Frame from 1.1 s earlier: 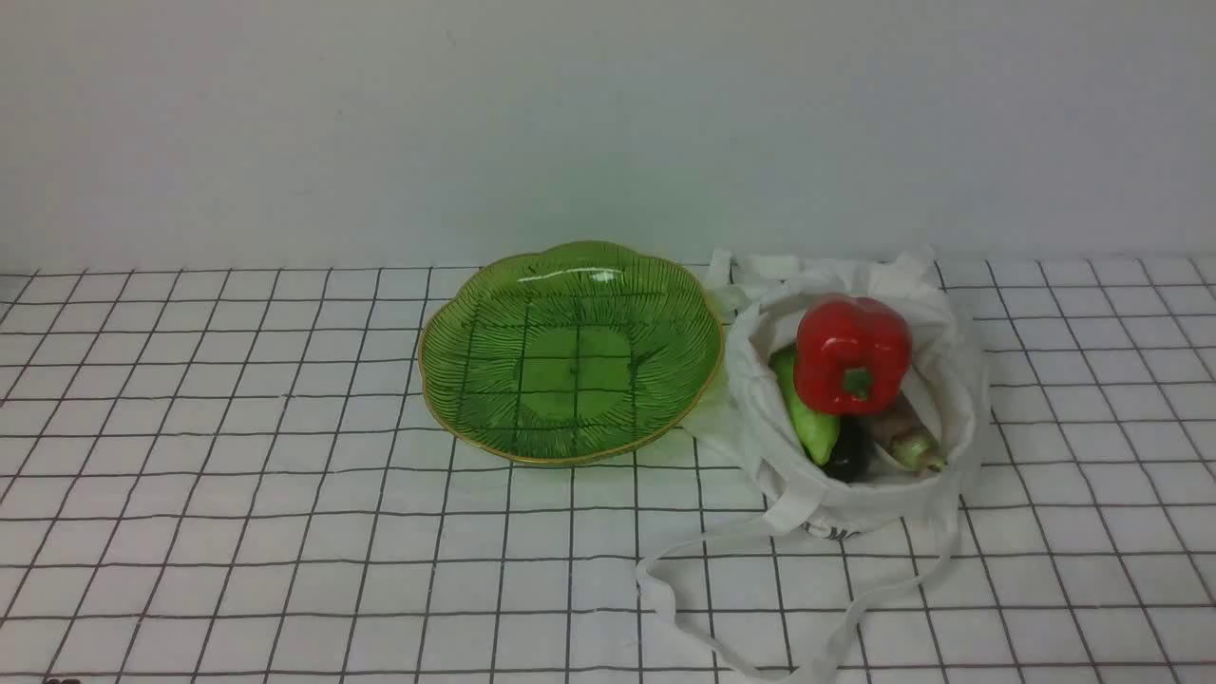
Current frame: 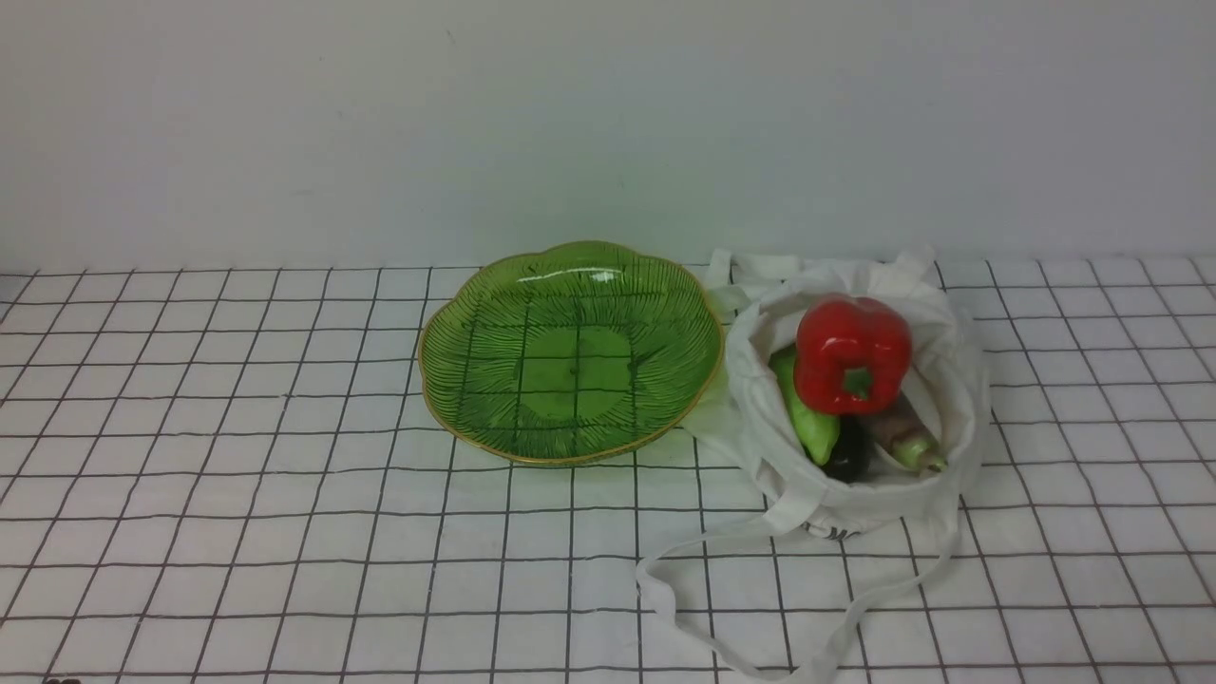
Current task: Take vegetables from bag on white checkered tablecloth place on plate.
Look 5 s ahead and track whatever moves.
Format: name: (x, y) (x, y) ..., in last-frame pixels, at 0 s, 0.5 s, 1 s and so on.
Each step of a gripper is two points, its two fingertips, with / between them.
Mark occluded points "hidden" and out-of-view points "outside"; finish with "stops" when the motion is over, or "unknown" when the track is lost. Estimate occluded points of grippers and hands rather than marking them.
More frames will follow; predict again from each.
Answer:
red bell pepper: (853, 355) (853, 355) (853, 355) (853, 355) (853, 355) (853, 355) (848, 356) (828, 356) (825, 322) (753, 225) (596, 279)
robot's right gripper: outside outside (1214, 656)/(1214, 656) outside (1109, 551)/(1126, 552) (867, 298)/(953, 295) (814, 303)/(907, 313) (803, 324)/(875, 335) (818, 300)/(891, 308) (698, 179)/(769, 189) (577, 252)/(651, 249)

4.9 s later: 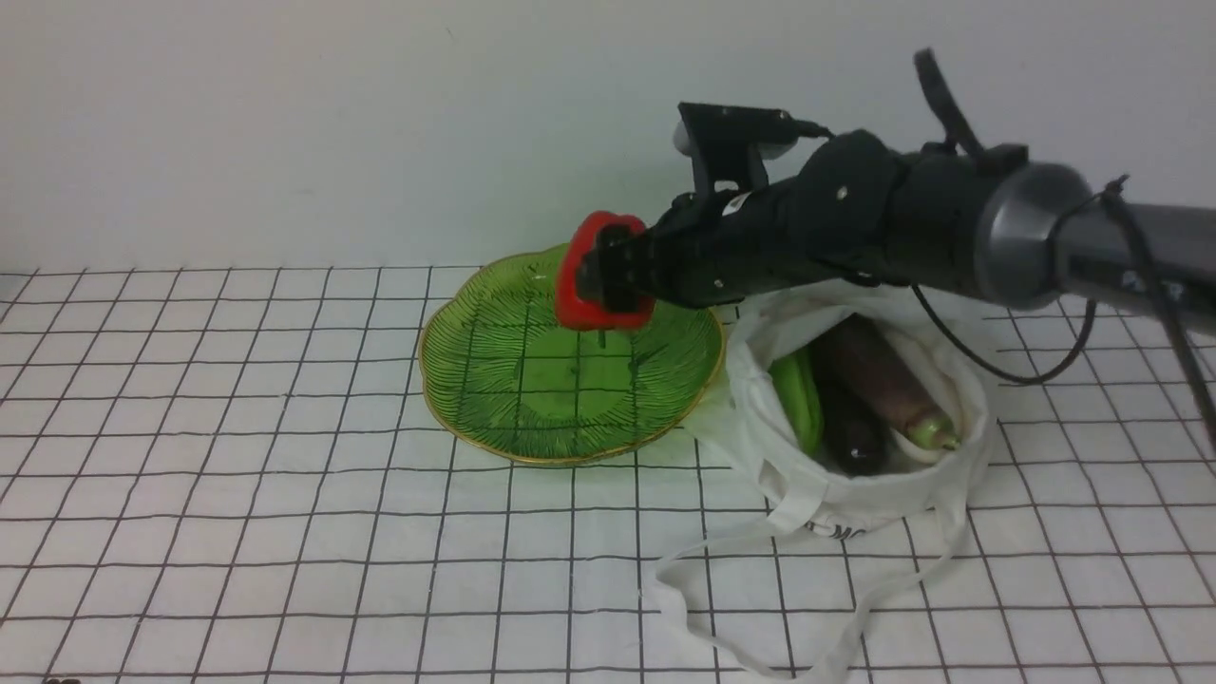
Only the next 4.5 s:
red bell pepper: (604, 272) (564, 310) stops
robot's right gripper: (578, 248)/(645, 245) (590, 218)/(674, 209) (1055, 49)/(1078, 38) outside outside outside outside outside stops

